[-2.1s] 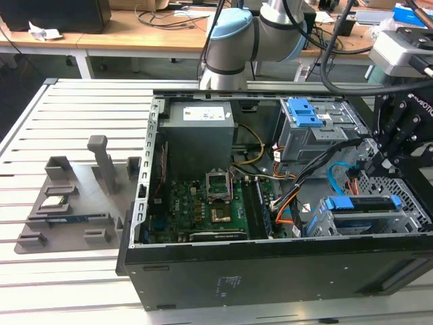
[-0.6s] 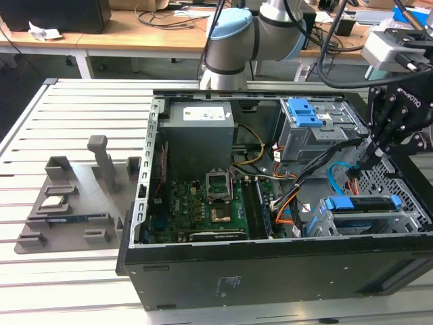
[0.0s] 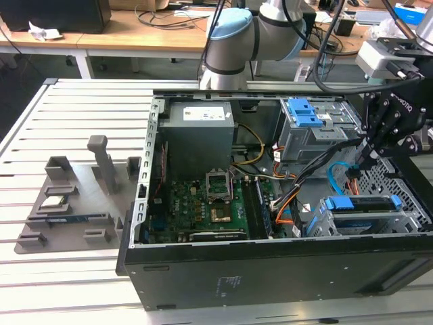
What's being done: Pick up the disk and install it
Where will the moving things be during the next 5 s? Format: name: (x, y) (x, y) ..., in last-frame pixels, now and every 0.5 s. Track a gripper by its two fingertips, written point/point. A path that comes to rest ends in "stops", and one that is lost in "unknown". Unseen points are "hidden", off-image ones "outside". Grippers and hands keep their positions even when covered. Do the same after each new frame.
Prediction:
black power connector with red and orange wires: (357, 173) (355, 173) (354, 173) (354, 173) (352, 173) (352, 173) (352, 173) (353, 174) (358, 180) (363, 185) (369, 190)
black Robotiq gripper: (357, 162)/(361, 169) (356, 163)/(359, 169) (356, 164)/(358, 168) (355, 163)/(358, 168) (353, 163)/(356, 168) (352, 163)/(355, 168) (352, 164)/(355, 168) (353, 166)/(356, 170) (358, 174)/(361, 179) (363, 182)/(366, 187) (368, 190)/(371, 196)

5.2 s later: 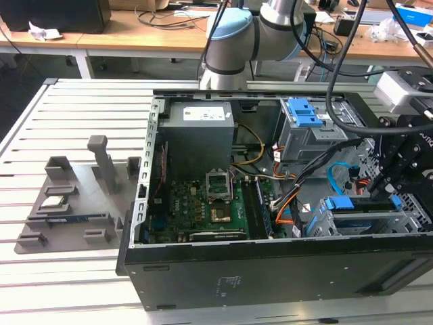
black Robotiq gripper: (370, 194)/(373, 199) (370, 194)/(373, 199) (369, 194)/(373, 199) (369, 194)/(372, 200) (369, 194)/(372, 200) (369, 195)/(372, 200) (369, 196)/(373, 201) (371, 193)/(375, 198) (378, 175)/(382, 180) (382, 167)/(386, 173) (384, 164)/(388, 171)

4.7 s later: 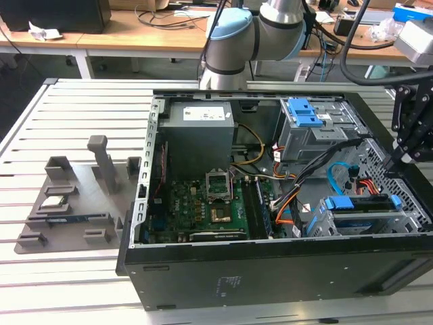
blue SATA data cable: (340, 175) (340, 175) (340, 175) (340, 175) (340, 175) (340, 175) (340, 175) (341, 176) (345, 180) (347, 182) (348, 182)
black Robotiq gripper: (384, 165)/(388, 170) (384, 164)/(389, 172) (380, 162)/(388, 174) (370, 157)/(383, 176) (360, 160)/(371, 177) (351, 166)/(359, 179) (346, 172)/(350, 179) (347, 174)/(350, 180) (351, 184)/(355, 189) (355, 190)/(359, 195) (356, 191)/(360, 196)

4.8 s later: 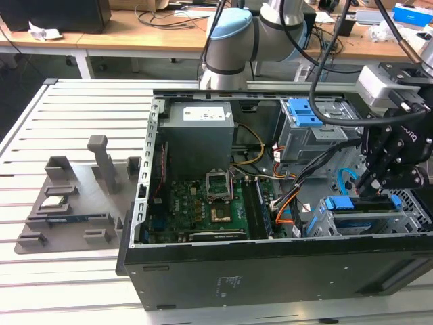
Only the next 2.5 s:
black Robotiq gripper: (356, 190)/(359, 196) (357, 192)/(361, 197) (358, 193)/(361, 199) (357, 195)/(361, 200) (362, 188)/(365, 194) (367, 179)/(371, 185)

